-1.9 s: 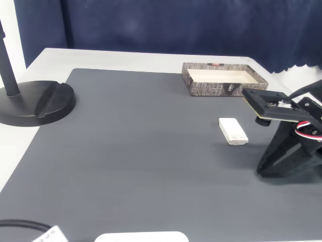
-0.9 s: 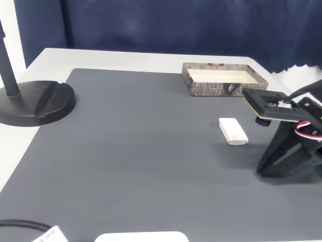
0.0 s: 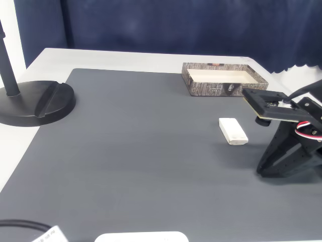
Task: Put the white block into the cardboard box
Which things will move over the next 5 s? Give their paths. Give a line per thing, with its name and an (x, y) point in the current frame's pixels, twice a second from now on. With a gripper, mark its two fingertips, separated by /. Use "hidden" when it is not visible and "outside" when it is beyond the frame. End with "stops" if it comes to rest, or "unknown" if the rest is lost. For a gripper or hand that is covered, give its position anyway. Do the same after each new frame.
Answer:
black robot gripper: (262, 176)/(258, 172) (268, 170)/(264, 166) (271, 161)/(267, 157) (263, 139)/(260, 136) (255, 124)/(252, 121) (246, 120)/(243, 117) (238, 116)/(235, 114) (233, 116)/(229, 114) (228, 117)/(226, 115) (227, 118)/(232, 118) (233, 121)/(238, 119)

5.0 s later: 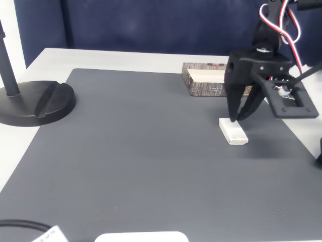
black robot gripper: (233, 121)/(238, 119) (233, 121)/(244, 120) (230, 122)/(246, 121) (225, 123)/(245, 122) (220, 124)/(244, 123) (219, 124)/(245, 124) (221, 125)/(247, 124) (220, 127)/(247, 126) (220, 129)/(247, 127) (219, 130)/(246, 129) (219, 131)/(244, 129)

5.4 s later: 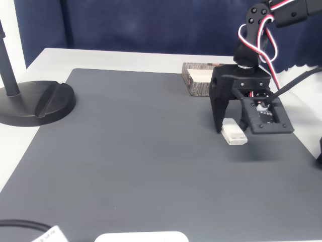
white block: (232, 132) (231, 132) (231, 129) (233, 120) (233, 108) (232, 95) (228, 89) (223, 84) (222, 78) (228, 71) (234, 64)
black robot gripper: (219, 132)/(242, 130) (220, 133)/(240, 130) (221, 129)/(240, 126) (222, 120)/(242, 117) (222, 107)/(243, 106) (222, 94)/(242, 93) (221, 91)/(233, 86) (220, 88)/(224, 79) (222, 83)/(221, 72) (229, 76)/(228, 66) (235, 69)/(234, 60)

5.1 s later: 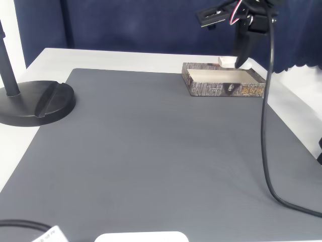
white block: (235, 63) (228, 66) (222, 69) (220, 74) (220, 76) (219, 78) (217, 79) stops
black robot gripper: (236, 68)/(235, 59) (229, 70)/(228, 62) (223, 74)/(221, 66) (221, 79)/(219, 70) (221, 80)/(218, 72) (220, 82)/(217, 74) (220, 82)/(216, 73) (220, 82)/(215, 73) (221, 81)/(215, 70) (227, 63)/(219, 49) (232, 47)/(224, 31)

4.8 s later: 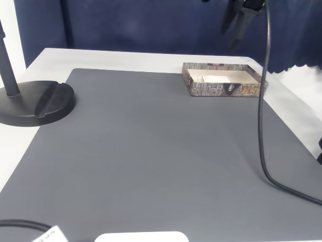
black robot gripper: (230, 49)/(223, 33) (234, 43)/(226, 28) (250, 65)/(243, 53) (275, 106)/(268, 99) (284, 137)/(278, 133) (269, 156)/(264, 152) (266, 166)/(261, 162) (264, 174)/(259, 170) (264, 177)/(259, 173) stops

